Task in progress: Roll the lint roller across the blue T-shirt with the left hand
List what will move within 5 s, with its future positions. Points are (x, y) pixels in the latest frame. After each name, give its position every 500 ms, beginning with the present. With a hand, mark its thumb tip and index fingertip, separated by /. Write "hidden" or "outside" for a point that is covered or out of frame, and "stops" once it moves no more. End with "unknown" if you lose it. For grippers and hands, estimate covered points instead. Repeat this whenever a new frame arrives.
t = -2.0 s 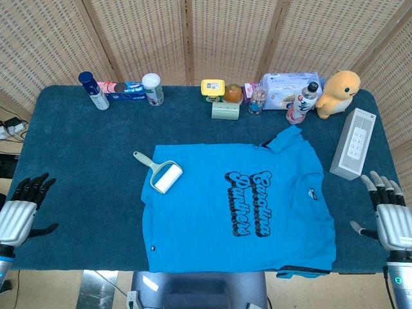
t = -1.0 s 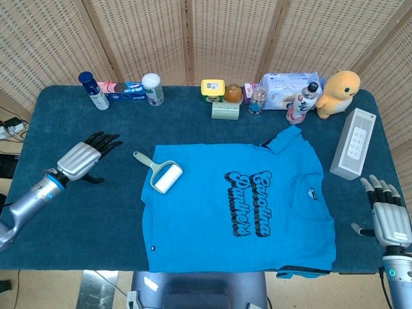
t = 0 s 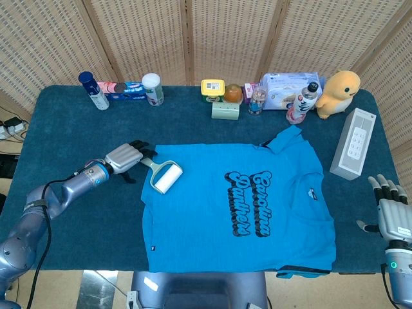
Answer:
pale green lint roller: (161, 173) (158, 175) (158, 175) (161, 174) (163, 172) (161, 167) (153, 164) (152, 164) (156, 165) (166, 166) (179, 167)
left robot hand: (136, 182)/(157, 154) (141, 180)/(152, 162) (146, 173)/(154, 161) (149, 170)/(157, 161) (151, 168)/(158, 160) (149, 164)/(157, 155) (141, 162)/(148, 153) (140, 163)/(147, 153) (144, 164)/(151, 155) (154, 167)/(161, 156) (167, 169)/(174, 158)

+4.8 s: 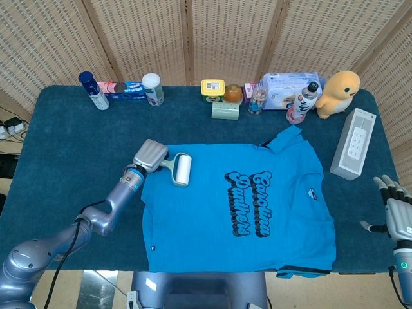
pale green lint roller: (173, 167) (189, 165) (198, 167) (210, 168) (221, 170) (220, 171) (204, 168) (180, 165) (158, 164) (149, 163) (149, 164)
left robot hand: (161, 168)/(168, 156) (176, 169)/(182, 160) (185, 172)/(192, 161) (199, 173)/(206, 162) (210, 173)/(217, 162) (209, 173)/(216, 162) (192, 171)/(199, 160) (169, 169)/(176, 158) (147, 168)/(154, 157) (137, 172)/(149, 151) (128, 181)/(144, 142)

